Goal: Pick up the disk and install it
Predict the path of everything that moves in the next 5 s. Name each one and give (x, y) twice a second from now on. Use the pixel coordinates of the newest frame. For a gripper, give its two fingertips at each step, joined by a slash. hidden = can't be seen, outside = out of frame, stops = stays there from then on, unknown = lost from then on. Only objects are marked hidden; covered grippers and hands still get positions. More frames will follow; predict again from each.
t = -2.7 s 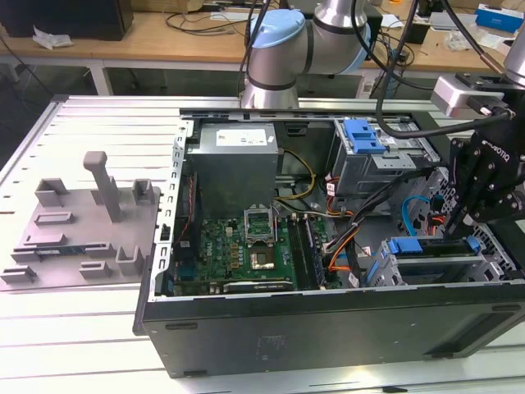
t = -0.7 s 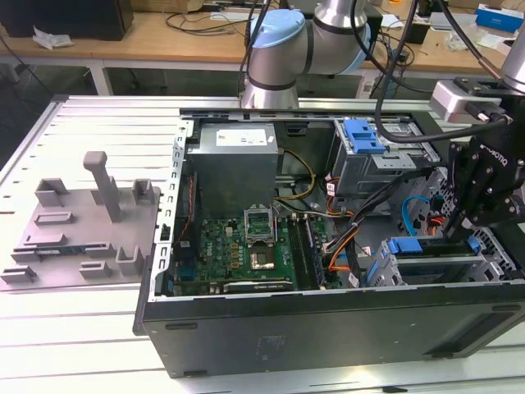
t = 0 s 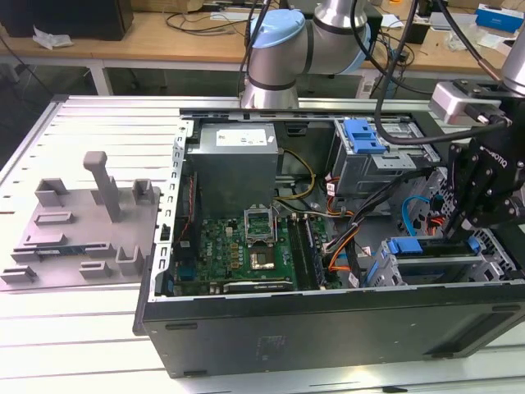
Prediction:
gripper: (453, 234)/(456, 238) (454, 235)/(456, 239) (455, 234)/(458, 238) (462, 225)/(464, 229) (458, 219)/(461, 222) (458, 219)/(461, 223) (457, 221)/(460, 224) (457, 221)/(460, 225) stops

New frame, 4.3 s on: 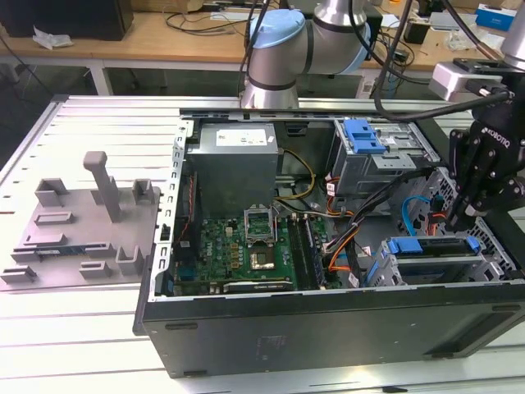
gripper: (457, 221)/(460, 225) (457, 223)/(460, 227) (458, 225)/(461, 229) (458, 225)/(461, 229) (458, 225)/(460, 229) (457, 226)/(459, 230) (456, 228)/(458, 231) (455, 229)/(457, 233) (454, 231)/(456, 235) stops

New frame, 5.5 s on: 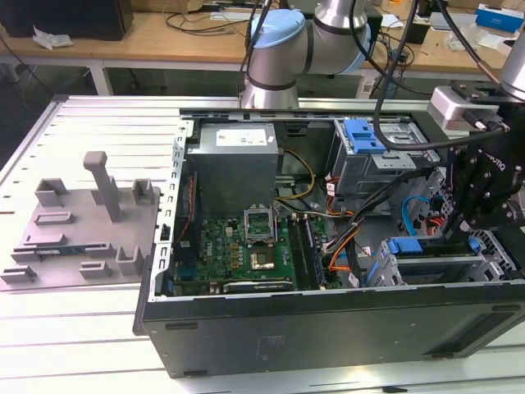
gripper: (452, 235)/(455, 239) (450, 233)/(455, 242) (453, 223)/(463, 239) (460, 213)/(472, 229) (460, 214)/(472, 230) (461, 214)/(472, 230) (461, 214)/(472, 230) (459, 202)/(471, 216) (458, 199)/(470, 212) (450, 192)/(462, 204) (446, 192)/(458, 202)

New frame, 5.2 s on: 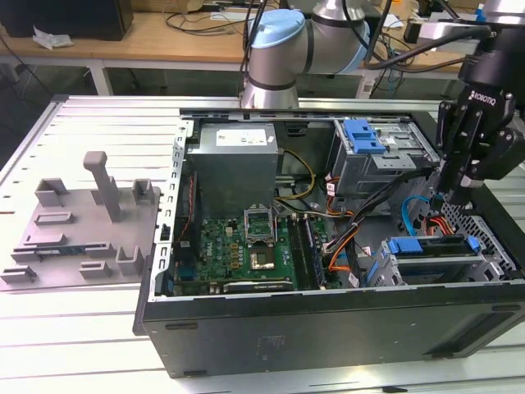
gripper: (445, 192)/(456, 203) (440, 194)/(451, 205) (436, 196)/(448, 206) (434, 198)/(445, 208) (430, 195)/(441, 203) (427, 196)/(438, 204) (427, 197)/(438, 205) (428, 197)/(439, 205) (429, 197)/(441, 205) (430, 197)/(441, 206) (433, 200)/(438, 204)

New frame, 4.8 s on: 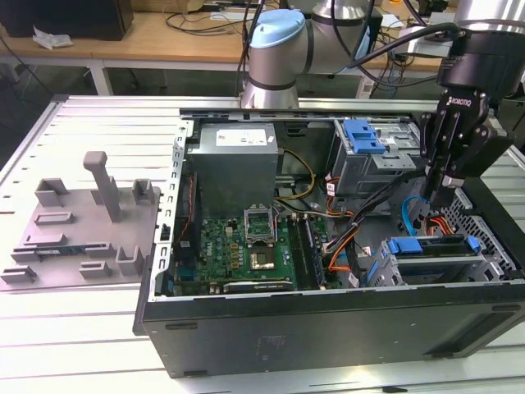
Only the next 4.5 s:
blue SATA data cable: (417, 211) (418, 211) (419, 212) (420, 213) (421, 216) (422, 218) (424, 219) (421, 216) stops
gripper: (430, 198)/(441, 205) (434, 201)/(437, 203) (436, 204)/(439, 206) (439, 207)/(442, 209) (438, 220)/(441, 223) (444, 225)/(447, 228) (444, 227)/(447, 230) (439, 223)/(441, 226) (434, 215)/(436, 219) (435, 216)/(437, 219)

